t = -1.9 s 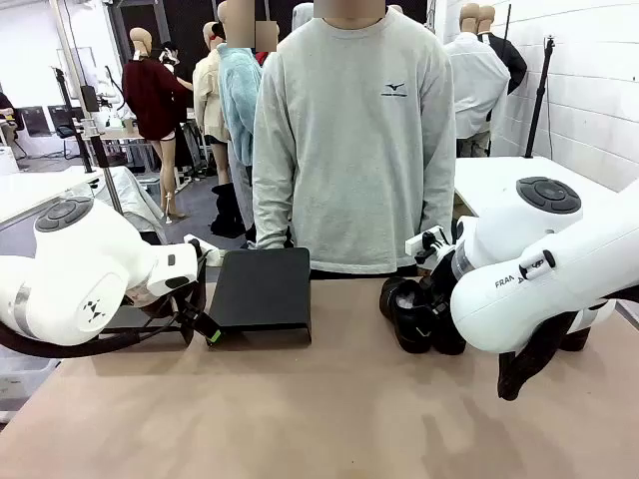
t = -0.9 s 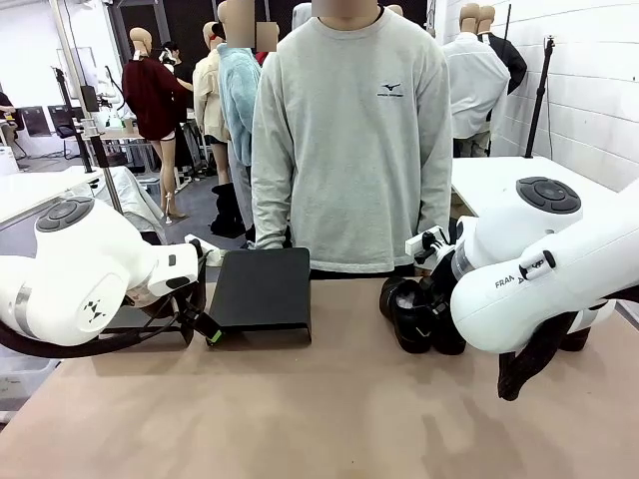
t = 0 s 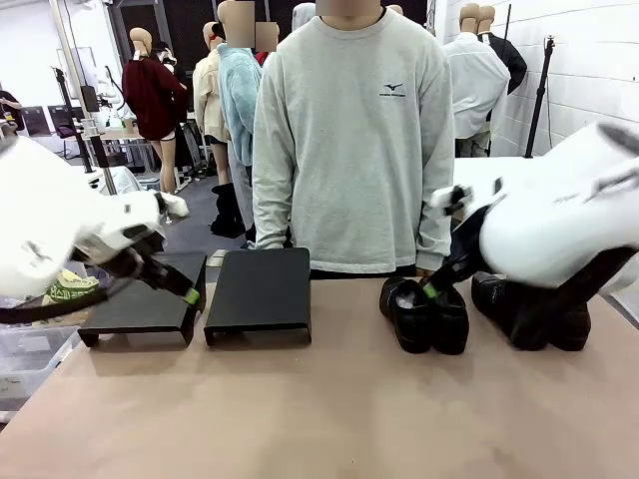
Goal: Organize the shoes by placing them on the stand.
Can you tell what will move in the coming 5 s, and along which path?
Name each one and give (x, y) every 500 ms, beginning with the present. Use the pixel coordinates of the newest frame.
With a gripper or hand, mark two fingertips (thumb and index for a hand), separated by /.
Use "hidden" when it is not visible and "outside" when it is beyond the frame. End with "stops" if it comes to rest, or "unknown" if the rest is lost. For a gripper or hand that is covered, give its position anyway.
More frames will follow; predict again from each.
black shoe with white stuffing: (405, 313) (405, 313) (405, 313) (405, 313) (401, 307) (386, 268) (369, 222) (358, 195) (356, 197) (350, 199) (343, 197)
hand on the right: (419, 274)/(423, 282) (419, 274)/(423, 282) (412, 259)/(408, 270) (402, 272)/(391, 273) (388, 265)/(396, 278) (381, 232)/(383, 250) (376, 193)/(364, 216) (372, 171)/(352, 196) (372, 173)/(352, 201) (368, 175)/(350, 205) (362, 174)/(352, 205)
robot's left gripper: (193, 302)/(162, 287) (122, 276)/(91, 270) (105, 262)/(73, 258) stops
robot's right gripper: (462, 277)/(429, 293) (557, 244)/(524, 249) (587, 240)/(554, 242) (593, 238)/(558, 241) (593, 238)/(559, 241) (593, 238)/(559, 241) (593, 238)/(559, 241) (593, 238)/(559, 241) (593, 238)/(559, 241) (601, 237)/(564, 241) (589, 236)/(547, 243)

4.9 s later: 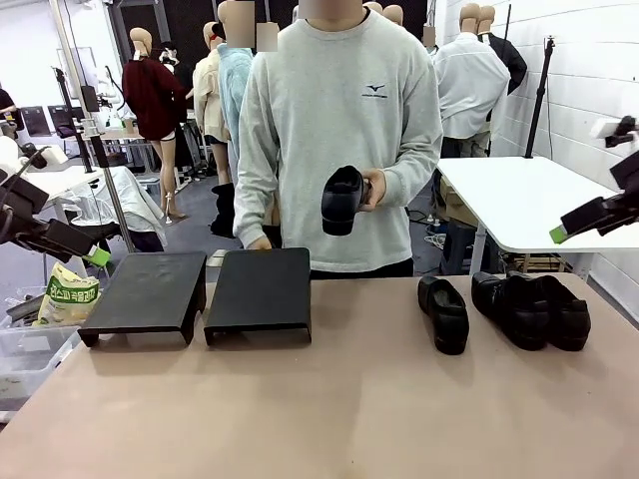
black shoe with white stuffing: (342, 200) (346, 189) (350, 189) (353, 189) (351, 185) (354, 185) (348, 184) (358, 190) (352, 189) (359, 189) (357, 194)
black leather loafer: (510, 309) (510, 309) (510, 309) (510, 309) (510, 309) (510, 309) (510, 309) (510, 309) (512, 308) (513, 298) (521, 279)
red-brown shoe brush: hidden (274, 237) (302, 198) (330, 159) (339, 145) (339, 145) (339, 147) (341, 151) (344, 136) (345, 153) (347, 159)
hand on the left: (270, 250)/(262, 262) (282, 230)/(272, 247) (306, 189)/(305, 202) (331, 149)/(339, 156) (343, 133)/(354, 143) (348, 133)/(356, 146) (346, 133)/(356, 142) (350, 138)/(356, 153) (354, 117)/(360, 131) (351, 143)/(357, 156) (354, 148)/(356, 162)
hand on the right: (361, 175)/(352, 207) (363, 170)/(348, 197) (367, 172)/(340, 195) (370, 174)/(332, 193) (368, 171)/(330, 189) (371, 171)/(332, 188) (367, 170)/(333, 188) (375, 173)/(334, 189) stops
robot's right gripper: (597, 232)/(555, 238) (559, 263)/(520, 273) (548, 277)/(510, 287) (544, 270)/(507, 281) (532, 275)/(496, 288) (526, 299)/(489, 308) (523, 313)/(487, 320) (516, 314)/(494, 319) (505, 316)/(502, 317) (503, 306)/(501, 306) (505, 282)/(503, 282)

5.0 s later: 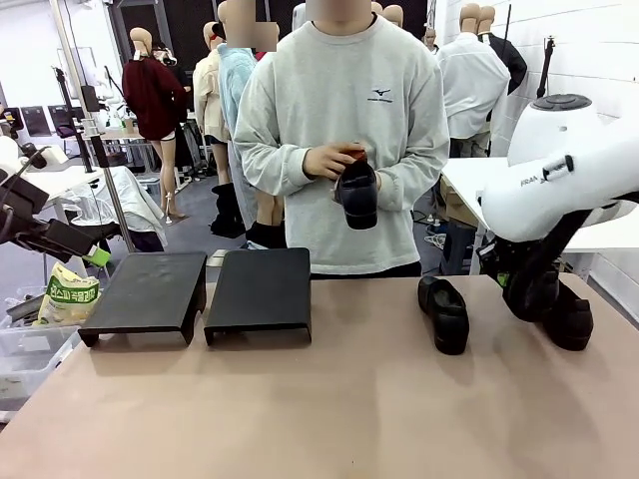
black shoe with white stuffing: (357, 194) (356, 179) (366, 185) (363, 183) (365, 180) hidden hidden (365, 187) (363, 184) (353, 181) (347, 181)
black leather loafer: (521, 279) (526, 273) (522, 282) (463, 287) (404, 321) (386, 358) (383, 369) (378, 383) (374, 401) stops
red-brown shoe brush: (347, 159) (319, 159) (345, 167) (337, 168) (339, 165) (329, 159) (338, 156) (342, 152) (332, 148) (355, 137) (365, 143)
hand on the left: (354, 148)/(356, 162) (318, 142)/(324, 168) (348, 151)/(351, 168) (340, 153)/(339, 175) (345, 146)/(342, 167) (330, 139)/(332, 161) (340, 141)/(344, 159) (341, 142)/(351, 158) (320, 144)/(344, 158) (350, 126)/(368, 138) (363, 134)/(378, 147)
hand on the right: (374, 175)/(332, 193) (375, 167)/(335, 184) (381, 174)/(340, 193) (380, 169)/(344, 187) outside outside outside outside outside outside outside
robot's right gripper: (505, 282)/(503, 282) (514, 279)/(511, 280) (510, 286)/(508, 287) (460, 281)/(457, 281) (389, 326)/(386, 326) (369, 368)/(366, 369) (362, 385)/(360, 385) (361, 394)/(358, 394) (372, 391)/(342, 394) (382, 376)/(330, 381) (383, 377)/(330, 382)

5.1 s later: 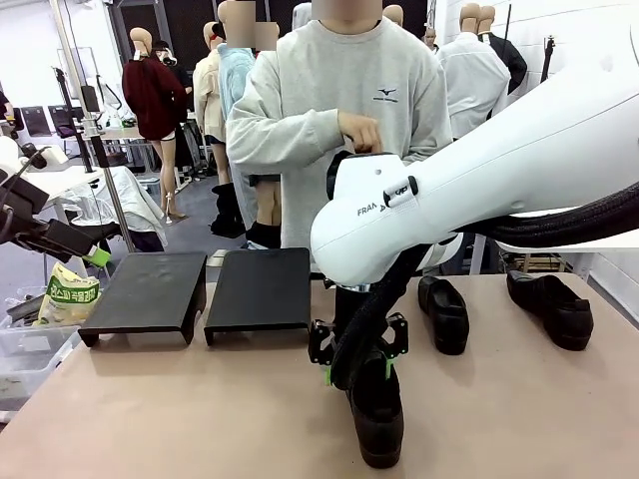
black shoe with white stuffing: (346, 181) (347, 179) (345, 178) (349, 177) (350, 176) (352, 177) (358, 181) (360, 177) (362, 168) (361, 162) (358, 162)
red-brown shoe brush: (366, 146) (366, 135) (371, 131) (369, 138) (367, 145) (365, 146) (359, 126) (347, 118) (335, 152) (334, 158) (338, 162)
hand on the left: (364, 137)/(379, 151) (364, 126)/(379, 142) (366, 119)/(381, 134) (366, 126)/(379, 142) (363, 133)/(376, 150) (361, 134)/(374, 152) (359, 115)/(369, 133) (347, 107)/(354, 125) (330, 141)/(336, 157) (327, 147)/(334, 160) (330, 148)/(338, 163)
hand on the right: outside outside outside outside (372, 171)/(347, 191) (374, 172)/(346, 189) (379, 170)/(343, 186) (381, 168)/(341, 183) (382, 166)/(346, 182) (380, 165)/(344, 179) (378, 164)/(340, 178)
robot's left gripper: (104, 263)/(71, 258) (104, 263)/(71, 258) (104, 263)/(71, 258) (103, 263)/(71, 258) (103, 263)/(71, 258) (111, 263)/(78, 258) (213, 313)/(173, 309) (255, 367)/(211, 355) (264, 365)/(219, 354) (335, 368)/(281, 368) (374, 386)/(317, 388)
robot's right gripper: (383, 377)/(330, 382) (383, 377)/(330, 382) (383, 369)/(331, 376) (420, 313)/(366, 324) (522, 337)/(471, 351) (577, 338)/(527, 359) stops

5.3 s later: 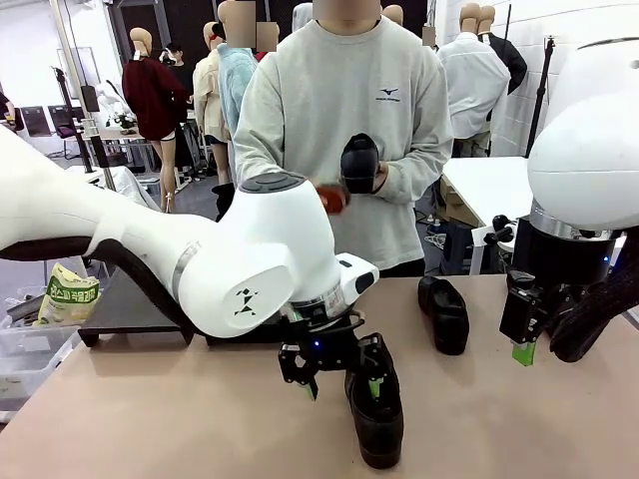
black shoe with white stuffing: (359, 164) (356, 166) (356, 168) (356, 170) (357, 172) (357, 173) (358, 172) (359, 172) (360, 172) (365, 174) (370, 176)
black leather loafer: (374, 401) (374, 401) (374, 401) (374, 401) (376, 400) (379, 396) (320, 367) (247, 332) (173, 297) (132, 276) (92, 254)
red-brown shoe brush: (327, 198) (327, 97) (340, 142) (352, 187) (359, 215) hidden hidden hidden (364, 213) (358, 219) (352, 225)
hand on the left: (319, 183)/(326, 202) (321, 88)/(333, 100) (332, 134)/(347, 147) (343, 180)/(360, 195) (343, 209)/(359, 226) (329, 213)/(339, 231) (336, 214)/(346, 231) (349, 214)/(360, 228) (361, 215)/(373, 226) (353, 221)/(364, 233) (345, 227)/(354, 240)
robot's left gripper: (374, 394)/(317, 395) (383, 402)/(328, 403) (378, 401)/(326, 405) (375, 418)/(346, 420) (360, 418)/(355, 419) (360, 415)/(357, 415) (295, 379)/(293, 379) (159, 328)/(157, 328) (144, 314)/(141, 314) (133, 277)/(130, 277) (55, 262)/(53, 263)

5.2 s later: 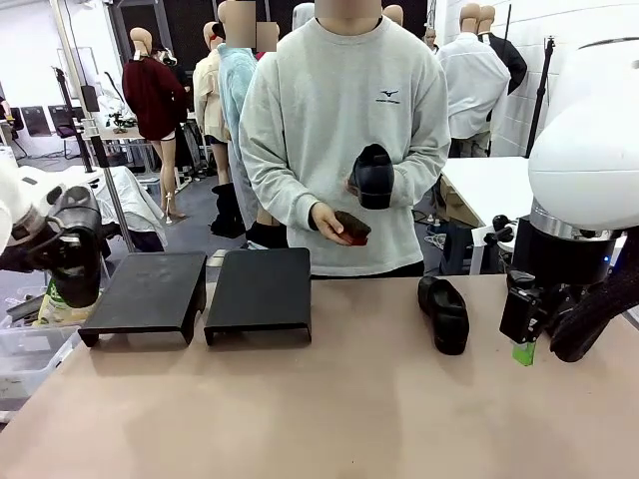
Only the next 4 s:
black shoe with white stuffing: (371, 177) (370, 180) (371, 191) (371, 218) (370, 253) (375, 282) (379, 310) (383, 311) (383, 314)
black leather loafer: (76, 245) (95, 252) (111, 257) (114, 261) (112, 264) (112, 268) (113, 272) (115, 273) (119, 282)
red-brown shoe brush: (349, 228) (337, 238) (330, 241) (329, 241) (331, 243) (333, 245) stops
hand on the left: (341, 230)/(350, 243) (332, 238)/(340, 253) (327, 241)/(334, 256) (326, 242)/(334, 256) (328, 244)/(336, 258) (330, 245)/(337, 260) stops
hand on the right: (386, 170)/(347, 185) (386, 173)/(346, 187) (388, 179)/(343, 192) (378, 195)/(348, 209) (365, 217)/(357, 234) (368, 246)/(356, 260) (371, 276)/(355, 286) (375, 279)/(358, 288) (375, 262)/(366, 273)
robot's left gripper: (60, 273)/(58, 273) (84, 273)/(81, 273) (86, 278)/(84, 278) (94, 274)/(92, 274) (94, 282)/(92, 283) (95, 287)/(93, 287) (93, 289)/(91, 289) (95, 291)/(93, 291) (98, 297)/(95, 298)

